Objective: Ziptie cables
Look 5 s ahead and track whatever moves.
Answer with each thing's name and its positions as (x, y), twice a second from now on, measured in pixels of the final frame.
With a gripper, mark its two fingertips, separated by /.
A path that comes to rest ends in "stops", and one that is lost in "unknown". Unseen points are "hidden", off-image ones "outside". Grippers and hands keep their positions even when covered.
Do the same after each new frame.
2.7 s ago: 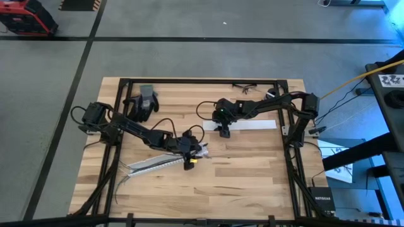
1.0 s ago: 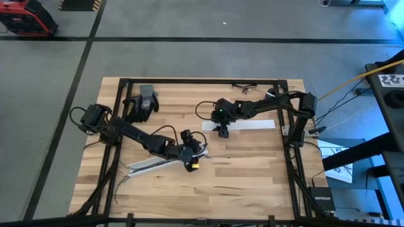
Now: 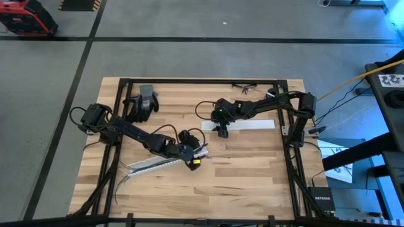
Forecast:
white duct cover strip: (238, 125) (237, 125) (237, 125) (238, 127) (242, 132) (241, 133) (234, 137) (235, 139) (234, 139) (234, 142) (232, 144)
robot's left gripper: (199, 140)/(205, 155) (195, 142)/(200, 156) (196, 142)/(200, 156) (196, 143)/(198, 156) (194, 145)/(195, 157) (194, 147)/(196, 158) stops
robot's right gripper: (214, 131)/(214, 123) (213, 131)/(213, 124) (213, 131)/(213, 123) (214, 134)/(214, 127) (217, 139)/(216, 132) (217, 141)/(216, 133) (212, 146)/(210, 138) (212, 147)/(210, 139) (211, 148)/(209, 139) (210, 150)/(208, 142) (208, 153)/(206, 144)

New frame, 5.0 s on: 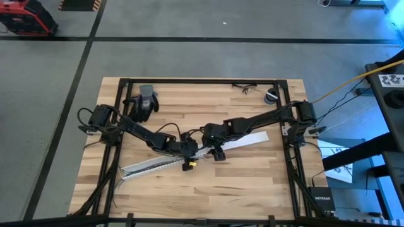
white duct cover strip: (232, 144) (234, 142) (237, 141) (238, 136) (239, 133) (239, 129) (238, 125) (237, 122) (237, 120) (240, 124) (237, 131)
robot's left gripper: (197, 148)/(198, 160) (195, 148)/(196, 160) (195, 148)/(196, 160) (195, 148)/(196, 160) (194, 147)/(196, 158) (194, 148)/(195, 159) (194, 147)/(195, 159) (194, 147)/(195, 158) (195, 147)/(196, 158) (197, 141)/(198, 154) (200, 126)/(200, 138)
robot's right gripper: (208, 153)/(206, 144) (210, 153)/(208, 144) (211, 152)/(209, 144) (211, 146)/(209, 138) (210, 140)/(209, 132) (213, 145)/(211, 137) (214, 132)/(213, 125) (220, 125)/(220, 119) (221, 123)/(221, 123) (225, 125)/(225, 125) (224, 135)/(224, 135)

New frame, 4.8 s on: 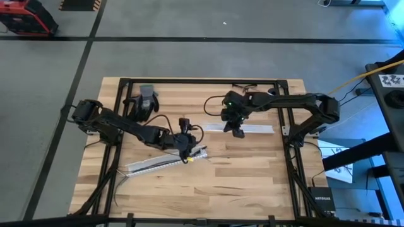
white duct cover strip: (239, 128) (234, 134) (234, 132) (233, 123) (230, 105) (232, 105) (233, 105) (232, 104) (234, 103) (233, 103) (229, 106)
robot's left gripper: (198, 129)/(198, 141) (203, 128)/(203, 140) (204, 138)/(204, 138) (205, 136)/(205, 136) (204, 114)/(204, 115) (205, 113)/(205, 113) (205, 114)/(205, 114) (205, 112)/(206, 112) (206, 113)/(206, 113) (206, 113)/(207, 114) (204, 111)/(207, 118)
robot's right gripper: (225, 131)/(225, 131) (222, 138)/(222, 138) (220, 138)/(220, 138) (221, 123)/(221, 116) (216, 116)/(217, 104) (212, 114)/(211, 103) (211, 118)/(211, 105) (211, 114)/(213, 104) (210, 112)/(210, 105) (210, 112)/(211, 104) (210, 117)/(210, 109)

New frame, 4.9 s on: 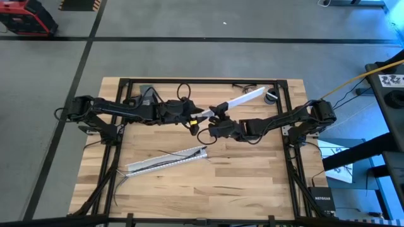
white duct cover strip: (229, 104) (230, 115) (239, 139) (240, 139) (241, 139) (242, 143) (240, 148) stops
robot's left gripper: (204, 111)/(207, 117) (202, 116)/(203, 126) (195, 142)/(196, 151) (198, 146)/(200, 155) (198, 148)/(199, 160) stops
robot's right gripper: (210, 115)/(210, 107) (211, 127)/(210, 118) (216, 150)/(213, 140) (217, 151)/(214, 142) (218, 150)/(215, 141) (219, 155)/(216, 146) (215, 156)/(213, 148) stops

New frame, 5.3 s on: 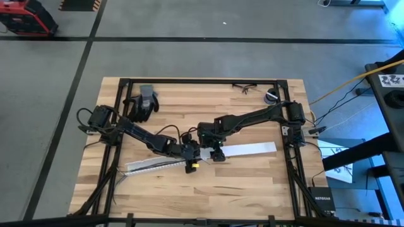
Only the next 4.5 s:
white duct cover strip: (237, 150) (236, 149) (237, 145) (235, 146) (234, 146) (234, 147) (234, 147) (235, 145) (235, 142) (235, 139)
robot's left gripper: (201, 149)/(202, 159) (198, 147)/(199, 159) (196, 146)/(197, 158) (196, 149)/(197, 161) (197, 149)/(198, 161) (197, 146)/(198, 158) (196, 142)/(198, 154) (196, 138)/(200, 150) (195, 138)/(199, 150) (191, 140)/(194, 152)

